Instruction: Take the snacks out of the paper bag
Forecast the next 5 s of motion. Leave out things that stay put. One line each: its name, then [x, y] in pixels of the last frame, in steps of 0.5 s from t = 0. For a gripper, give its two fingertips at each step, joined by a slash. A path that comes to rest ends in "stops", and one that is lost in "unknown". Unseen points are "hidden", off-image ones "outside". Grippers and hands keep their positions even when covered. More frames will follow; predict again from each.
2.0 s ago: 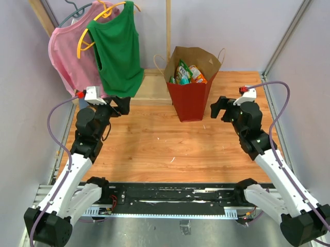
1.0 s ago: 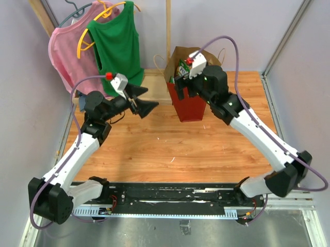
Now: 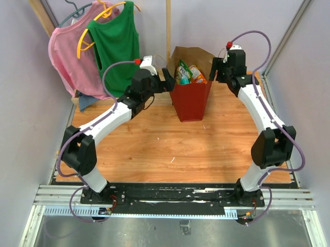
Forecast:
red paper bag: [191, 82] [191, 82] [189, 82] [195, 84] [210, 89] [195, 96] [191, 97] [192, 96] [192, 96] [193, 95] [196, 98]
teal candy packet: [184, 81] [184, 81] [184, 82] [188, 84] [206, 96] [192, 102] [186, 104] [185, 104] [186, 103] [186, 103] [193, 105]
orange Fox's candy packet: [197, 76] [197, 76] [197, 76] [200, 77] [206, 81] hidden [183, 85] [183, 85] [184, 85] [184, 85] [187, 89]
green candy packet: [184, 72] [184, 72] [183, 72] [186, 74] [197, 89] [183, 92] [179, 92] [180, 92] [181, 92] [181, 92] [184, 96]
green snack packet: [174, 82] [174, 82] [174, 82] [177, 85] [200, 103] [189, 108] [185, 108] [185, 108] [186, 108] [186, 108] [192, 111]
robot's left gripper: [158, 81]/[175, 80] [156, 80]/[173, 79] [145, 74]/[162, 73] [139, 70]/[158, 70] [140, 77]/[158, 78] [142, 92]/[159, 92] [147, 110]/[162, 110] [141, 108]/[158, 108] [140, 109]/[156, 110] stops
robot's right gripper: [211, 75]/[225, 76] [209, 76]/[217, 77] [212, 77]/[212, 77] [219, 78]/[219, 78] [225, 64]/[226, 64] [194, 87]/[194, 86] [179, 108]/[191, 94] [198, 103]/[218, 99] [197, 108]/[216, 110] [193, 106]/[209, 110] [212, 111]/[214, 112]

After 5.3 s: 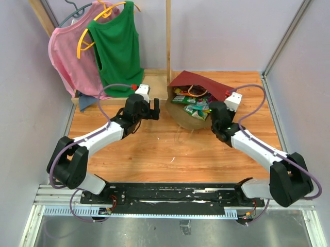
red paper bag: [199, 100] [207, 107] [207, 108] [207, 108] [207, 108] [210, 104] [211, 98] stops
teal candy packet: [199, 107] [208, 113] [208, 114] [208, 114] [208, 114] [210, 109] [211, 105] stops
orange Fox's candy packet: [189, 93] [199, 104] [199, 104] [199, 104] [199, 104] [201, 99] [202, 92] stops
green candy packet: [187, 100] [192, 111] [192, 111] [192, 111] [192, 111] [196, 106] [196, 100] stops
green snack packet: [197, 113] [206, 118] [206, 119] [206, 119] [206, 119] [207, 115] [207, 111] stops
yellow M&M's packet: [207, 110] [218, 115] [218, 115] [218, 115] [218, 115] [218, 112] [218, 108] stops
robot's left gripper: [143, 107]/[160, 110] [167, 113]/[181, 121] [164, 118]/[180, 126] [169, 111]/[185, 118] [171, 112]/[175, 114] [181, 106]/[181, 106] [184, 95]/[184, 95] [165, 96]/[180, 101] [181, 106]/[195, 114] [177, 105]/[190, 111] [154, 60]/[169, 62]
robot's right gripper: [227, 113]/[227, 113] [238, 115]/[240, 116] [230, 116]/[241, 120] [229, 120]/[236, 123] [233, 123]/[234, 123] [236, 122]/[237, 123] [235, 120]/[236, 120] [221, 111]/[239, 119] [211, 120]/[230, 123] [209, 123]/[228, 124] [204, 130]/[222, 129]

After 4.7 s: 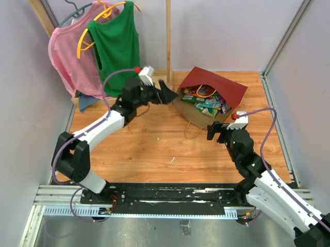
teal candy packet: [210, 104] [210, 104] [210, 104] [210, 104] [210, 104] [210, 103] [209, 103] [208, 102] [208, 102] [206, 104] [202, 107]
orange Fox's candy packet: [203, 92] [203, 92] [203, 92] [203, 92] [203, 91] [202, 91] [200, 91] [199, 90] [199, 90] [197, 92] [196, 94]
yellow M&M's packet: [217, 108] [217, 108] [217, 108] [217, 108] [217, 108] [216, 108] [215, 108] [215, 108] [214, 108] [213, 110] [212, 114]
robot's left gripper: [166, 94]/[179, 95] [140, 50]/[157, 53] [166, 100]/[178, 100] [188, 118]/[194, 115] [199, 109]/[206, 104] [195, 111]/[203, 106] [194, 107]/[202, 102] [195, 101]/[200, 97] [198, 98]/[201, 96] [198, 101]/[198, 101] [195, 103]/[195, 103]
robot's right gripper: [208, 125]/[227, 125] [202, 130]/[220, 128] [202, 127]/[220, 126] [213, 125]/[232, 126] [216, 125]/[236, 127] [216, 125]/[236, 127] [216, 126]/[235, 128] [215, 126]/[234, 128] stops

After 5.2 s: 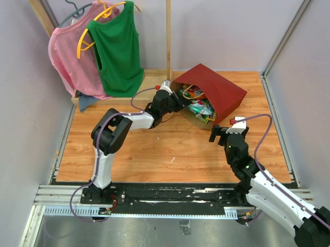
teal candy packet: [200, 108] [178, 108] [146, 116] [123, 123] [112, 124] [101, 127] stops
robot's left gripper: [191, 101]/[191, 101] [173, 95]/[173, 95] [137, 105]/[137, 105] [111, 119]/[111, 119] [96, 131]/[96, 131] [90, 136]/[90, 136] [83, 126]/[86, 114] [125, 114]/[136, 108] [169, 123]/[180, 121] [188, 111]/[195, 109] [193, 102]/[200, 100]
robot's right gripper: [213, 128]/[232, 129] [213, 128]/[232, 129] [212, 128]/[231, 129] [210, 129]/[228, 130] [209, 129]/[228, 129] [209, 129]/[228, 129] [208, 130]/[227, 130] stops

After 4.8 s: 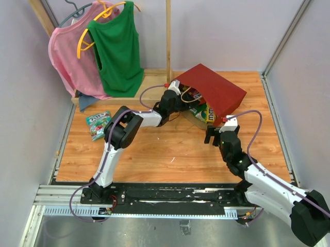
orange Fox's candy packet: [195, 96] [195, 95] [195, 95] [193, 96] [188, 98] [179, 103] [165, 112] [156, 119] [156, 122] [155, 123] [154, 124]
green candy packet: hidden hidden hidden hidden hidden hidden [165, 115] [153, 122] [151, 124] stops
green snack packet: [199, 112] [200, 111] [201, 111] [200, 112] [197, 116] [196, 119] stops
yellow M&M's packet: [210, 113] [210, 112] [209, 111] [209, 112] [207, 116] [205, 118] stops
robot's left gripper: [193, 103]/[199, 102] [191, 103]/[199, 100] [191, 104]/[199, 102] [197, 101]/[197, 101] [189, 107]/[189, 107] [178, 111]/[178, 111] [158, 113]/[158, 113] [155, 132]/[155, 132] [148, 136]/[158, 135] [140, 137]/[152, 134] [136, 136]/[149, 134]

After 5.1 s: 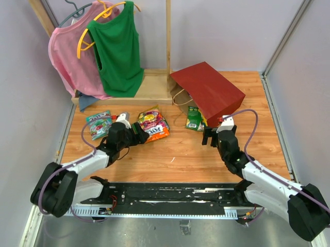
orange Fox's candy packet: [154, 124] [154, 124] [155, 122] [122, 123] stops
robot's left gripper: [138, 136]/[148, 134] [144, 135]/[150, 134] [145, 129]/[146, 129] [122, 121]/[122, 121] [123, 131]/[123, 131] [116, 133]/[123, 124] [128, 128]/[139, 123] [147, 133]/[159, 130] [148, 123]/[162, 120] [146, 118]/[160, 115] [148, 120]/[161, 118]

